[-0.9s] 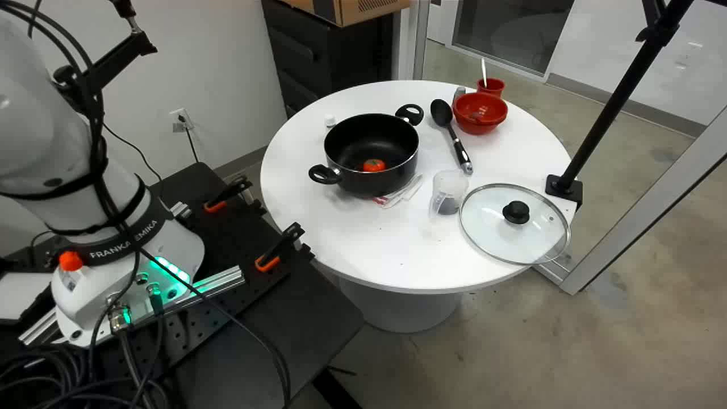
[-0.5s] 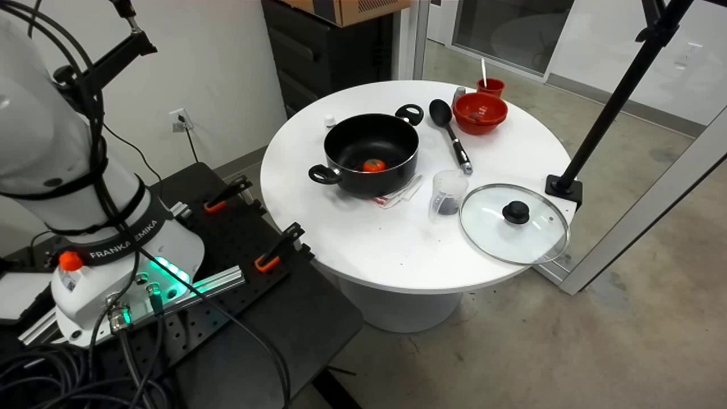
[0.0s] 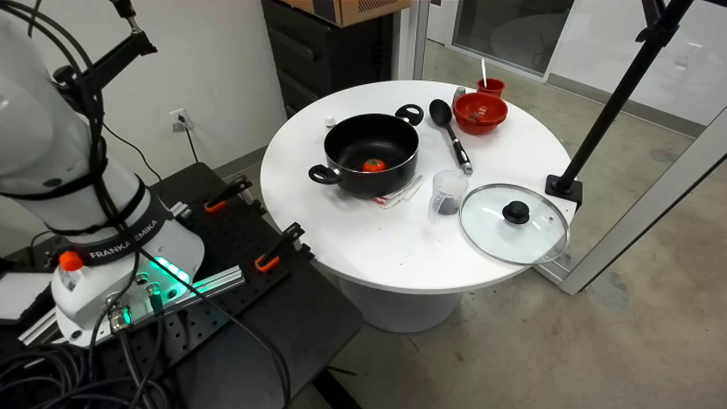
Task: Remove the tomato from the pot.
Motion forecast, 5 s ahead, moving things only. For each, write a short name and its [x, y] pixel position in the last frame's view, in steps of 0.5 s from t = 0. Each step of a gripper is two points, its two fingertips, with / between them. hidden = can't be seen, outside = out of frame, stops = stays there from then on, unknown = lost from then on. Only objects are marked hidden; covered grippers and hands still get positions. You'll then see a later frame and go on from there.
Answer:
gripper: outside [411, 59]/[374, 47] [397, 104]/[367, 92] [382, 132]/[355, 120] [387, 147]/[361, 134] [384, 147]/[358, 135] [379, 150]/[354, 139] [384, 158]/[360, 147] [383, 168]/[358, 157] [387, 167]/[362, 156] [384, 177]/[363, 167]

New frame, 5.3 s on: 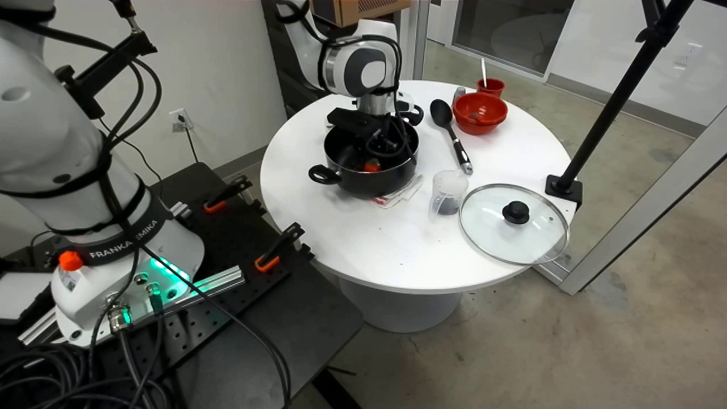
red tomato: [373, 168] [377, 160] [387, 133] [399, 127] [408, 168] [409, 195] [407, 213] [405, 232] stops
gripper: [382, 176]/[366, 169] [384, 173]/[368, 165] [397, 143]/[379, 134] [408, 132]/[389, 121] [421, 183]/[404, 167] [409, 219]/[394, 202] [409, 241]/[394, 226] [411, 245]/[394, 228] [413, 244]/[390, 222] [426, 227]/[401, 203] [438, 167]/[405, 147]

